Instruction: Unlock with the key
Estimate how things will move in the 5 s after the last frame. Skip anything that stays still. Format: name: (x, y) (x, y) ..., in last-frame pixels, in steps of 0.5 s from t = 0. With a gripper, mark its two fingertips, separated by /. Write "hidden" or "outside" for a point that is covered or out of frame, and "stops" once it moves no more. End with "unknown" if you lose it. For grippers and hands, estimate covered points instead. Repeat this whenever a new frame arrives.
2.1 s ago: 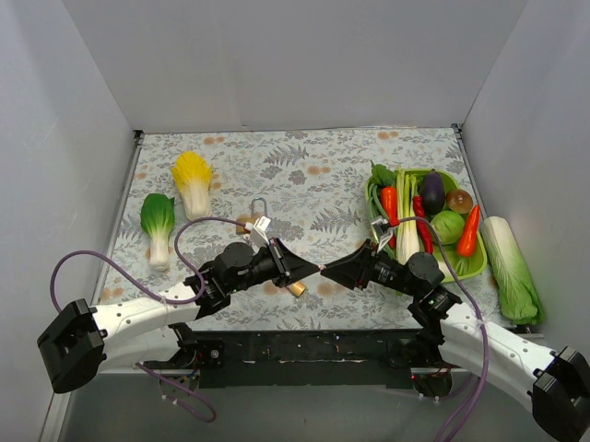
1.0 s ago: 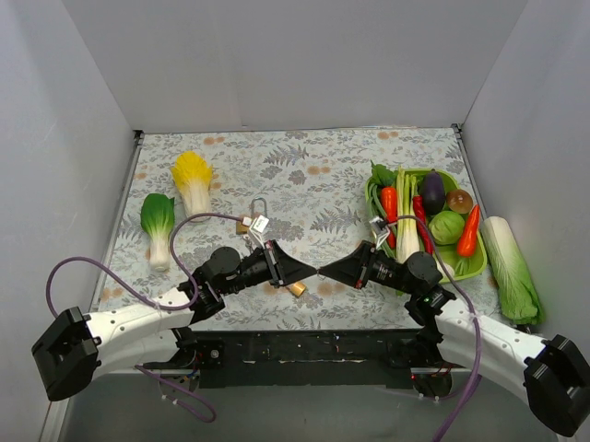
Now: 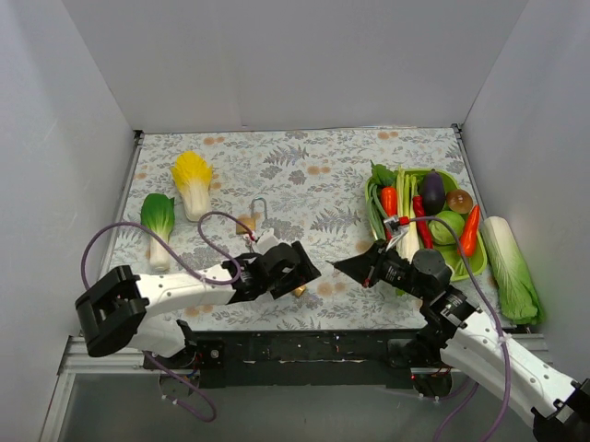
small brass padlock: (297, 289) hidden (308, 285) (319, 292) (317, 294) (316, 296) hidden hidden (301, 301) stops
small silver key: (332, 263) (339, 266) (339, 267) hidden hidden hidden hidden hidden (336, 277) stops
robot's left gripper: (293, 285)/(318, 272) (279, 297)/(307, 286) (297, 283)/(320, 271) (309, 282)/(334, 273) (295, 291)/(321, 286) (299, 292)/(328, 296) (303, 292)/(329, 306) (275, 293)/(303, 302) (277, 284)/(307, 287) (286, 298)/(313, 294) (288, 304)/(310, 299)
robot's right gripper: (336, 264)/(336, 264) (343, 267)/(343, 267) (342, 268)/(342, 268) (343, 269)/(343, 269) (345, 272)/(345, 272) (344, 273)/(344, 273) stops

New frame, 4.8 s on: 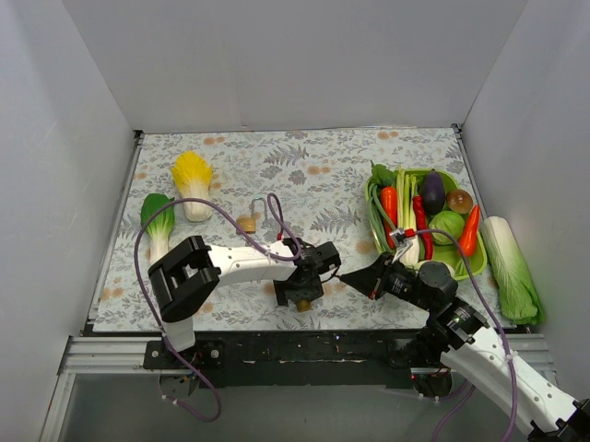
small brass padlock: (301, 301) (303, 302) (295, 283) (290, 273) (292, 272) (292, 273) (292, 273) (292, 272) (291, 269) (289, 263) (288, 258)
small silver key: (338, 277) (340, 277) (337, 284) (319, 289) (306, 284) (300, 281) (299, 279) (298, 277) (297, 275) (295, 271) (293, 266)
robot's left gripper: (287, 303)/(309, 298) (297, 307)/(307, 305) (291, 286)/(301, 280) (286, 272)/(294, 265) (288, 274)/(296, 267) (290, 275)/(296, 268) (289, 276)/(295, 269) (289, 275)/(295, 268) (286, 270)/(293, 263) (284, 262)/(290, 255) (284, 260)/(291, 253)
robot's right gripper: (341, 277)/(341, 277) (342, 277)/(342, 277) (340, 284)/(340, 284) (319, 288)/(319, 288) (309, 282)/(309, 282) (301, 279)/(301, 279) (302, 278)/(302, 278) (302, 277)/(302, 277) (298, 272)/(298, 272) (293, 268)/(293, 268) (292, 267)/(292, 267)

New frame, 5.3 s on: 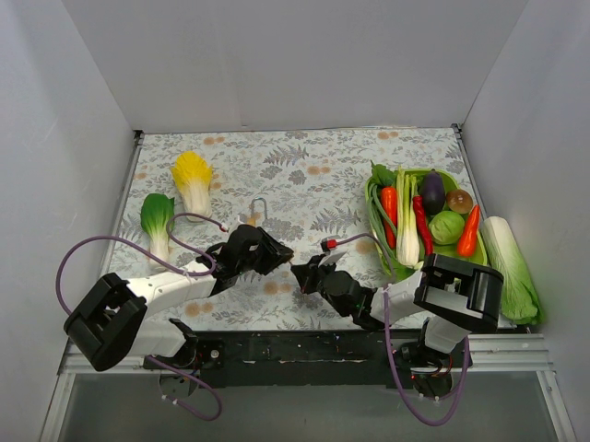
small brass padlock: (287, 255) (288, 254) (290, 252) (292, 250) (293, 248) (297, 245) (298, 243) (298, 246) (296, 251) (294, 250) (293, 247)
small silver key: (291, 264) (292, 262) (294, 259) (295, 257) (297, 255) (301, 253) (301, 253) (301, 256) (300, 260) hidden hidden
robot's left gripper: (285, 259)/(292, 251) (286, 257)/(292, 250) (287, 254)/(294, 247) (291, 255)/(297, 248) (293, 252)/(299, 246) (299, 250)/(303, 244) (301, 247)/(305, 241) (298, 254)/(304, 247) stops
robot's right gripper: (293, 266)/(293, 266) (294, 263)/(294, 263) (295, 259)/(295, 259) (297, 256)/(297, 256) (298, 254)/(298, 254) (301, 254)/(301, 254) (301, 252)/(301, 252) (299, 260)/(302, 257) (293, 262)/(301, 256) (293, 254)/(304, 247) (289, 252)/(294, 249)

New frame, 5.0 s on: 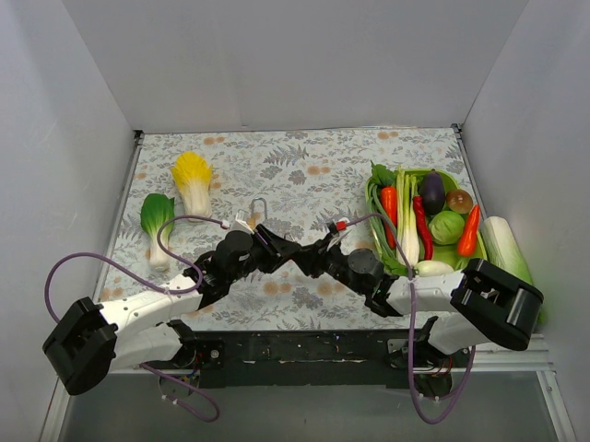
small brass padlock: (293, 247) (300, 245) (310, 248) (309, 258) (310, 254) (309, 256) (309, 262) (310, 264) (308, 264) (303, 266) (304, 256)
robot's left gripper: (295, 253)/(300, 246) (294, 256)/(307, 239) (285, 240)/(290, 239) (297, 246)/(301, 246) (295, 254)/(298, 254) (296, 246)/(301, 246) (299, 242)/(307, 241) (294, 258)/(303, 258) (254, 243)/(278, 238) (249, 223)/(275, 224) (240, 221)/(266, 222)
robot's right gripper: (289, 252)/(294, 249) (299, 246)/(300, 245) (310, 257)/(311, 256) (307, 264)/(308, 263) (308, 262)/(309, 261) (308, 264)/(309, 263) (308, 265)/(308, 263) (310, 271)/(310, 270) (307, 267)/(309, 266) (303, 271)/(304, 272) (304, 261)/(306, 261)

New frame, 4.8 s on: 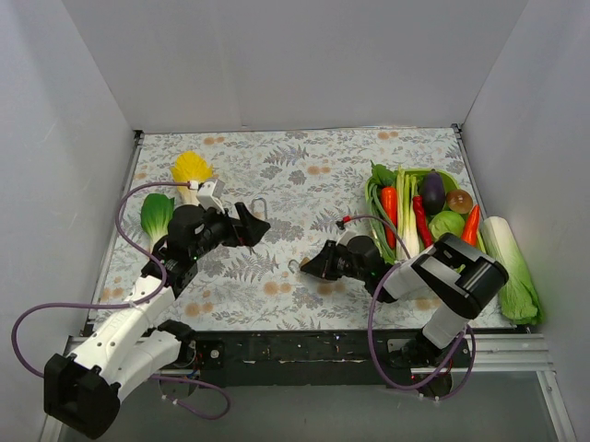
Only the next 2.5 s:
small brass padlock: (302, 265) (306, 242) (309, 222) (311, 214) stops
robot's left gripper: (243, 222)/(269, 223) (239, 220)/(265, 221) (238, 219)/(264, 220) (236, 218)/(262, 219) (226, 215)/(253, 212) (194, 204)/(222, 196)
robot's right gripper: (302, 267)/(304, 267) (306, 244)/(308, 245) (308, 215)/(313, 218) (310, 210)/(325, 217) (317, 209)/(336, 212) (363, 198)/(383, 198)

